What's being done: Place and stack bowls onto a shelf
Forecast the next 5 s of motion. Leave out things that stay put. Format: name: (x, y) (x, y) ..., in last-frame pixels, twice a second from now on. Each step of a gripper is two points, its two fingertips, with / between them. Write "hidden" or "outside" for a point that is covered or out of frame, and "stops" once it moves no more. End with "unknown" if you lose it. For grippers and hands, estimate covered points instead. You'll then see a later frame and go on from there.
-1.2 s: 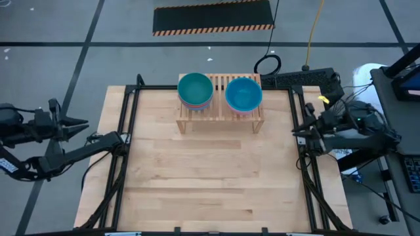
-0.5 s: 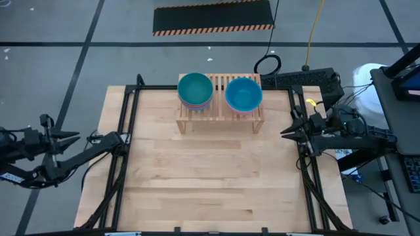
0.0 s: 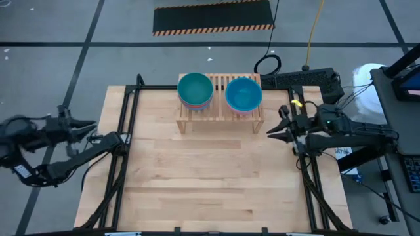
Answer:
robot's left gripper: (96, 122)/(97, 125) (133, 116)/(133, 120) (150, 116)/(150, 119) (157, 131)/(156, 134) (160, 139)/(159, 143) (160, 142)/(158, 145) (159, 144)/(158, 147) (160, 147)/(158, 150) stops
robot's right gripper: (268, 136)/(267, 133) (249, 137)/(248, 135) (239, 142)/(238, 140) (238, 156)/(237, 153) (248, 156)/(247, 154) (260, 152)/(259, 150) (265, 152)/(264, 149) (259, 154)/(259, 152) stops

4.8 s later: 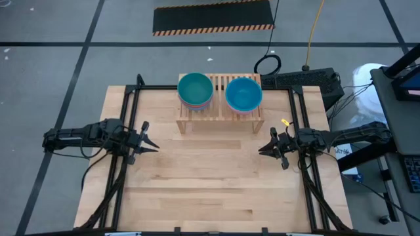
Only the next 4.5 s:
robot's left gripper: (160, 149)/(159, 152) (162, 150)/(161, 153) (161, 151)/(160, 154) (163, 145)/(162, 148) (164, 140)/(164, 143) stops

